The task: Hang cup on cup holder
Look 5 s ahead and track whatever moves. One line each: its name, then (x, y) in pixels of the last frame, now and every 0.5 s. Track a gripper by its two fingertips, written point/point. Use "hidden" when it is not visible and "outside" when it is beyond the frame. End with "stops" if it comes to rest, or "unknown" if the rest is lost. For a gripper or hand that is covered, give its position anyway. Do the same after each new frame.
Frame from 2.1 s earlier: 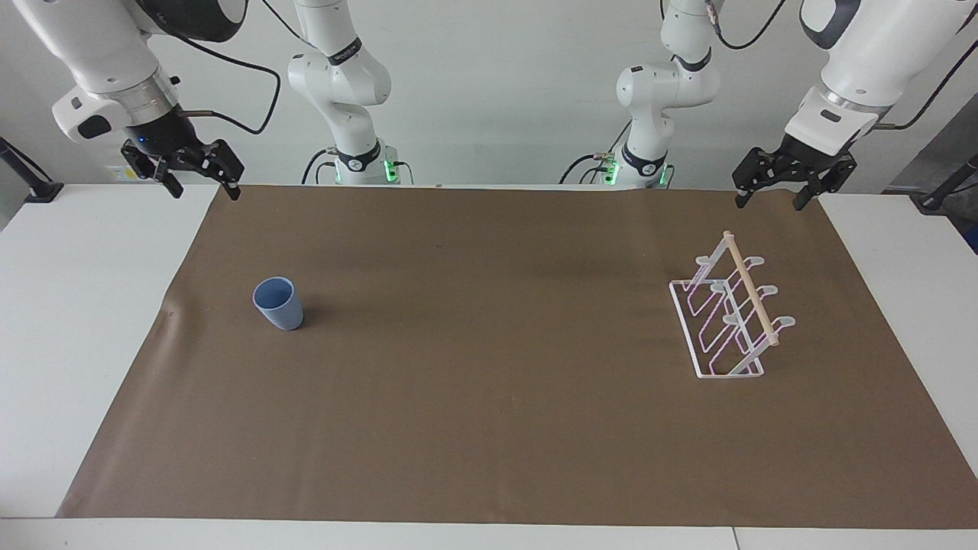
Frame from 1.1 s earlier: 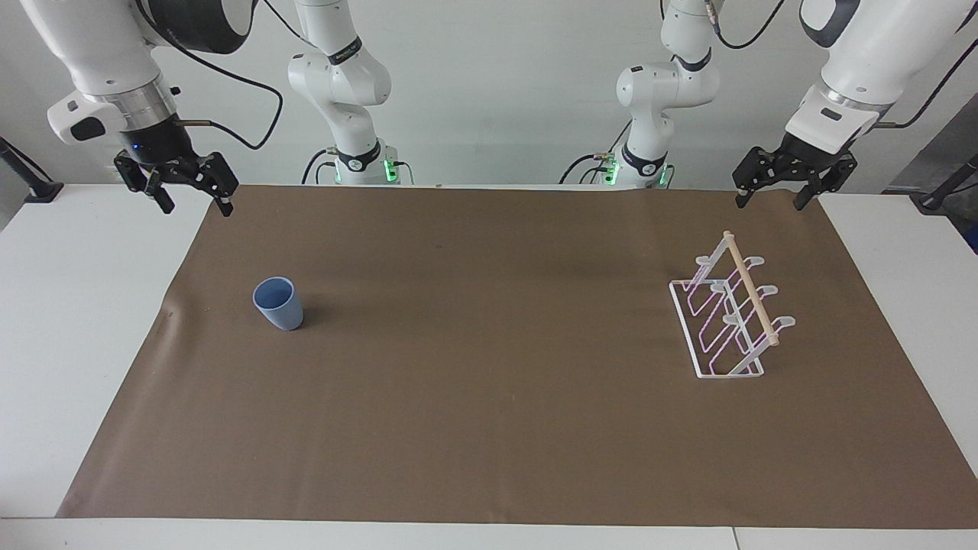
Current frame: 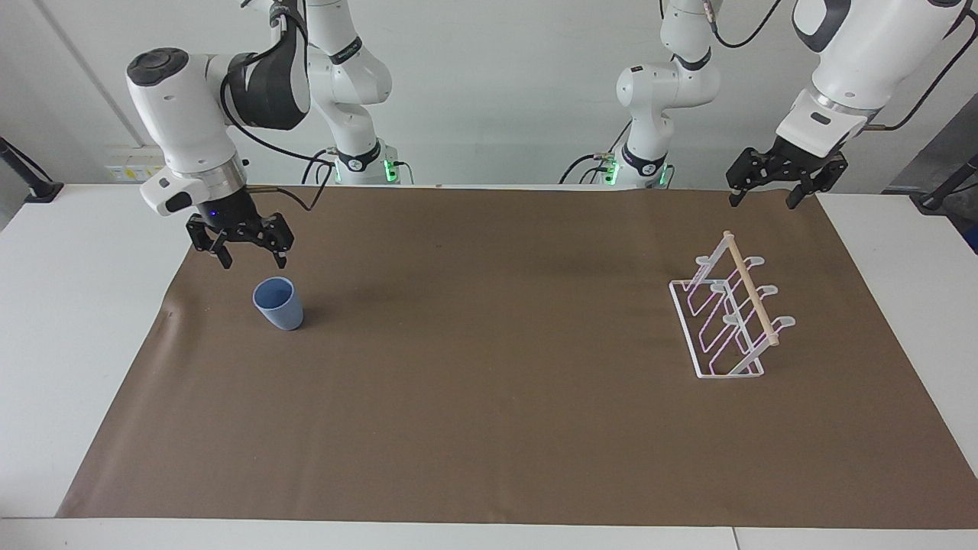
robot's left gripper: (737, 202)/(790, 203) (735, 201)/(787, 202) (732, 204)/(784, 205) (732, 204)/(784, 205) (732, 204)/(784, 205) (732, 204)/(784, 205) (732, 205)/(785, 206) (728, 201)/(770, 202) (713, 194)/(743, 194) (713, 199)/(718, 193) (719, 210)/(707, 199)
robot's right gripper: (230, 266)/(281, 265) (252, 281)/(299, 280) (269, 293)/(314, 292) (279, 297)/(322, 295) (284, 299)/(325, 297) (303, 301)/(310, 301) (303, 301)/(306, 301) (301, 302)/(304, 302) (286, 299)/(289, 299) (282, 290)/(285, 290) (293, 290)/(296, 290)

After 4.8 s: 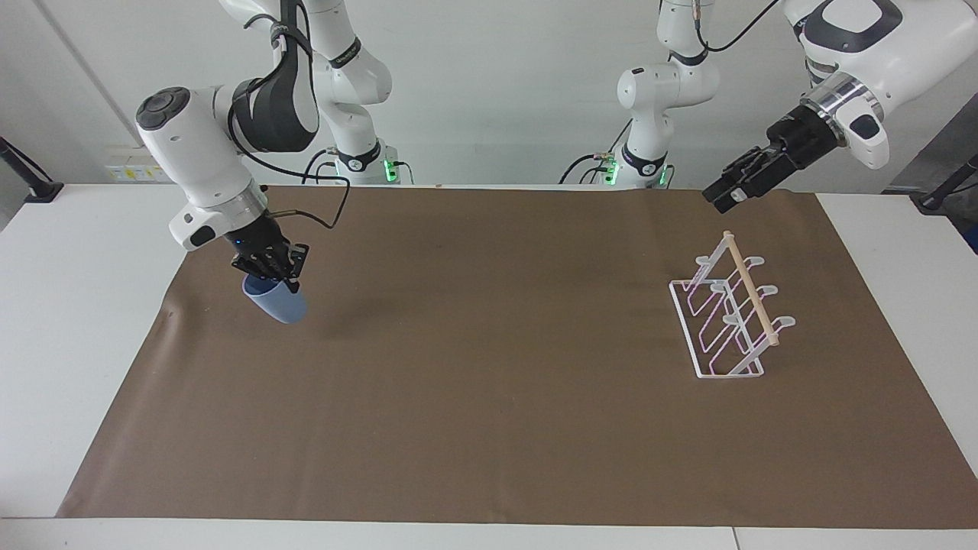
blue plastic cup: (274, 298) (274, 298) (274, 298) (263, 297) (267, 298) (285, 302) (368, 291) (471, 237) (552, 193) (605, 176) (604, 176)
robot's left gripper: (719, 207)/(709, 197) (722, 210)/(708, 200) (722, 210)/(708, 200) (723, 216)/(713, 204) (734, 228)/(752, 218) (743, 224)/(785, 222) (742, 221)/(786, 221) (721, 222)/(744, 218) (677, 227)/(668, 215) (649, 223)/(632, 204) (657, 214)/(638, 194)
robot's right gripper: (293, 290)/(296, 290) (293, 290)/(296, 290) (293, 290)/(296, 290) (284, 291)/(286, 291) (287, 294)/(290, 293) (299, 296)/(302, 296) (378, 280)/(380, 280) (476, 220)/(478, 218) (558, 174)/(559, 171) (609, 155)/(611, 152) (609, 155)/(611, 152)

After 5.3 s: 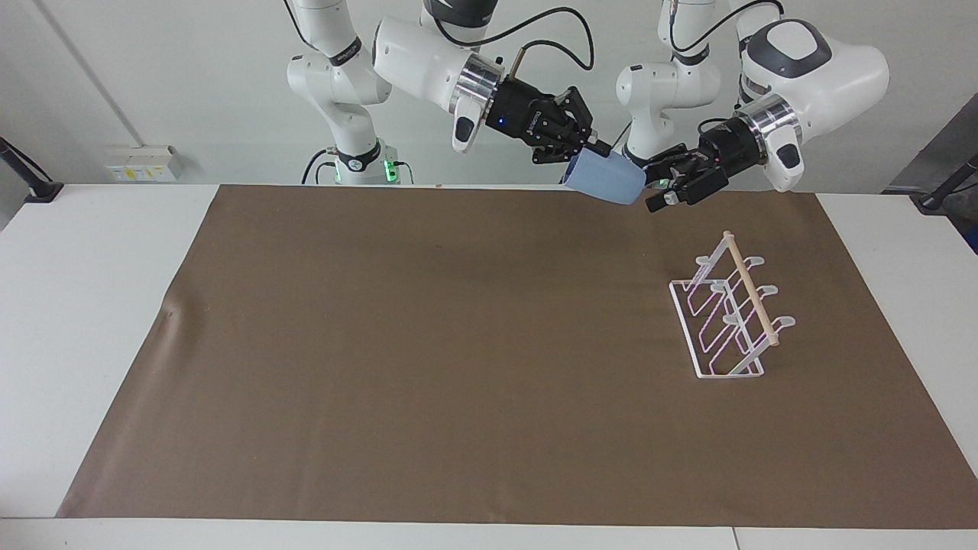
blue plastic cup: (604, 176) (603, 177) (601, 178) (599, 180) (599, 180) (605, 184) (624, 205) (655, 226) (691, 236) (728, 255) (750, 298)
robot's left gripper: (651, 207)/(632, 188) (639, 196)/(623, 179) (631, 194)/(617, 178) (625, 193)/(615, 181) (626, 194)/(616, 181) (630, 196)/(620, 183) (646, 214)/(641, 204) (677, 236)/(679, 225) (694, 229)/(711, 219) (744, 251)/(767, 241) (755, 301)/(781, 290)
robot's right gripper: (609, 155)/(610, 153) (608, 156)/(610, 154) (607, 157)/(609, 155) (604, 160)/(606, 157) (601, 164)/(610, 152) (583, 175)/(611, 135) (563, 188)/(593, 146) (489, 228)/(529, 192) (372, 247)/(425, 229) (257, 246)/(315, 244) (218, 217)/(272, 220)

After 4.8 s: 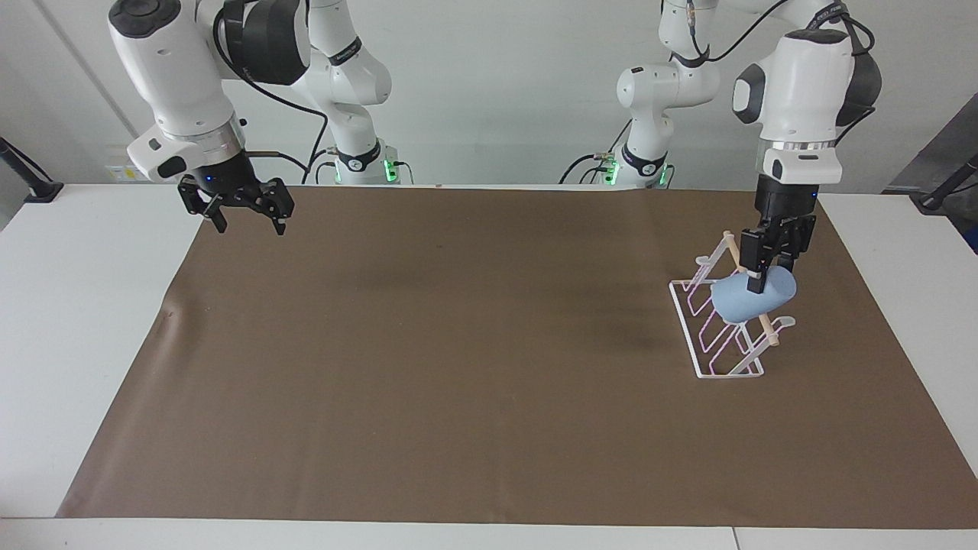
blue plastic cup: (752, 293) (745, 308) (734, 313) (721, 327) (713, 334) stops
robot's left gripper: (759, 291)/(783, 280) (746, 307)/(775, 296) (736, 310)/(765, 299) (731, 311)/(762, 300) (734, 304)/(778, 291) (743, 268)/(795, 260) (751, 232)/(809, 232) (743, 233)/(798, 234) (743, 223)/(798, 225) (750, 210)/(804, 212) (746, 199)/(802, 202)
robot's right gripper: (225, 228)/(279, 230) (212, 203)/(267, 206) (222, 203)/(276, 206) stops

